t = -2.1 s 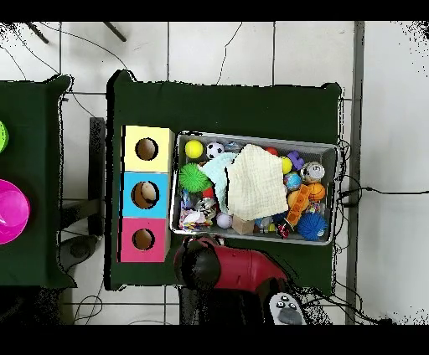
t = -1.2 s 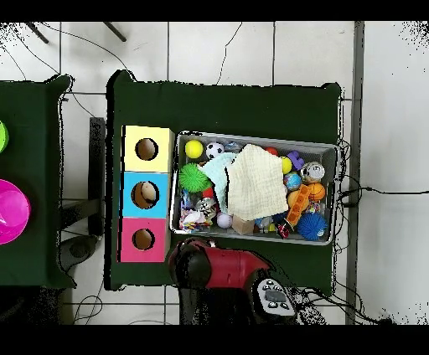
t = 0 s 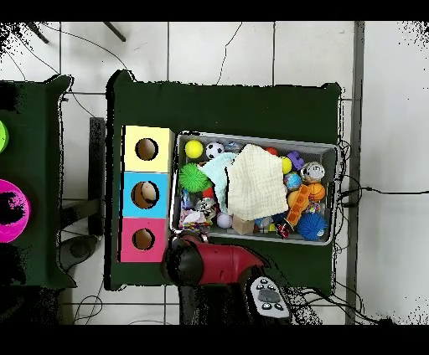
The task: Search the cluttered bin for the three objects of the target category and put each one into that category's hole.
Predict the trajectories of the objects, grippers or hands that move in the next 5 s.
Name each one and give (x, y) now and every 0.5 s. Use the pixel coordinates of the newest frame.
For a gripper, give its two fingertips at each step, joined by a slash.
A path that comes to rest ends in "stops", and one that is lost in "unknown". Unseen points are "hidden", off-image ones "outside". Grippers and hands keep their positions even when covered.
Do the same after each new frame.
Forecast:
gripper: (185, 236)/(197, 234) (183, 240)/(195, 238) (183, 237)/(195, 235) (183, 237)/(196, 235) (186, 232)/(199, 230) (191, 221)/(205, 220) (192, 215)/(205, 215) (189, 212)/(202, 211) (188, 212)/(201, 211) (186, 216)/(198, 215) (183, 220)/(195, 219)

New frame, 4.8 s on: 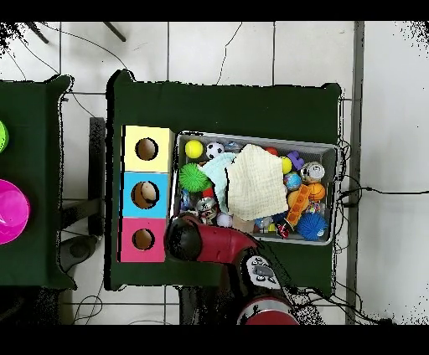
crumpled colourful wrapper: (194, 220) (193, 220) (192, 219) (192, 215) (194, 204) (189, 181) (175, 162) (159, 154) (147, 149) (139, 146) (134, 147)
crushed silver can: (207, 208) (205, 208) (205, 207) (206, 200) (205, 196) (204, 196) hidden hidden (202, 198) stops
gripper: (185, 216)/(198, 216) (186, 220)/(192, 220) (190, 221)/(190, 221) (192, 214)/(192, 214) (191, 208)/(191, 208) (187, 190)/(187, 190) (174, 164)/(174, 164) (158, 157)/(158, 157) (143, 152)/(143, 152) (135, 145)/(135, 145) (129, 148)/(129, 148)

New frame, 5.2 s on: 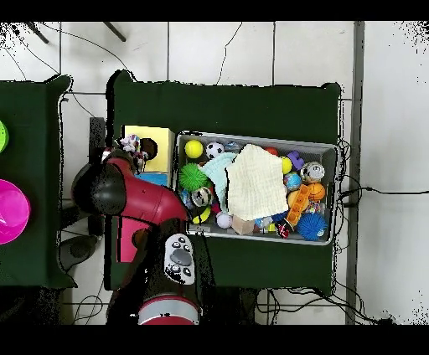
crumpled colourful wrapper: (133, 147) (134, 148) (143, 150) (143, 149) (149, 150) stops
gripper: (129, 148)/(129, 148) (132, 149)/(132, 149) (137, 151)/(137, 151) (139, 151)/(139, 151) (149, 151)/(149, 151) (152, 150)/(152, 150) (153, 145)/(153, 145) (155, 141)/(155, 141) (149, 139)/(158, 142) stops

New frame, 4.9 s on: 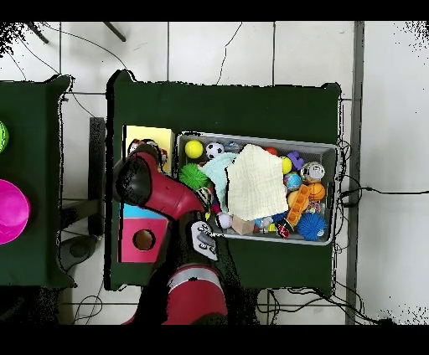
gripper: (149, 139)/(158, 143) (149, 148)/(149, 148) (148, 152)/(148, 152) (150, 151)/(150, 151) (150, 148)/(150, 148) (141, 144)/(154, 149) (142, 144)/(155, 149) (141, 147)/(155, 152) (140, 143)/(154, 147) (146, 137)/(161, 142) (167, 145)/(181, 150)

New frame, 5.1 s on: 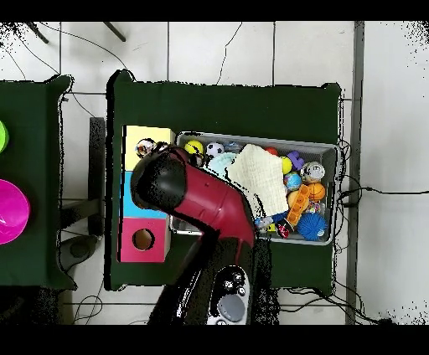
cream cloth: (256, 184) (256, 184) (256, 184) (256, 184) (254, 184) (250, 184) (248, 185) (247, 184) (246, 183) (227, 186) (204, 190)
light blue cloth: (227, 180) hidden (227, 180) (227, 180) (226, 180) (225, 181) (224, 183) (224, 183) (223, 182) (212, 184) (196, 186)
gripper: (175, 146)/(190, 151) (218, 151)/(232, 156) (247, 162)/(261, 167) (247, 171)/(260, 174) (232, 163)/(244, 165) (219, 171)/(231, 173) (215, 177)/(227, 178) (224, 180)/(225, 180) (223, 179)/(224, 179) (209, 182)/(209, 182) (189, 184)/(189, 184)

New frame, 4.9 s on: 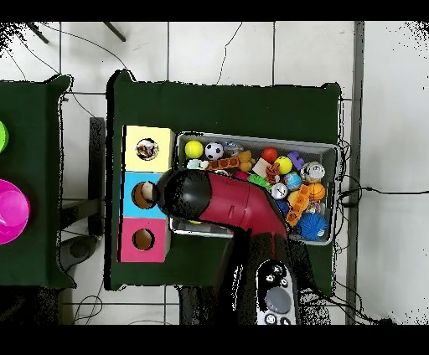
cream cloth: (206, 190) (192, 192) (190, 193) (191, 197) (192, 201) (193, 202) (194, 202) (196, 204) (199, 204) stops
light blue cloth: (198, 186) (185, 188) (183, 190) (184, 194) (186, 196) (187, 197) (189, 196) (191, 198) (194, 199) stops
gripper: (192, 184)/(192, 184) (179, 187)/(179, 187) (176, 190)/(177, 190) (179, 192)/(179, 192) (180, 194)/(180, 194) (180, 194)/(180, 194) (173, 193)/(188, 194) (175, 192)/(190, 193) (191, 189)/(206, 191) (234, 188)/(249, 192) (270, 180)/(284, 184)

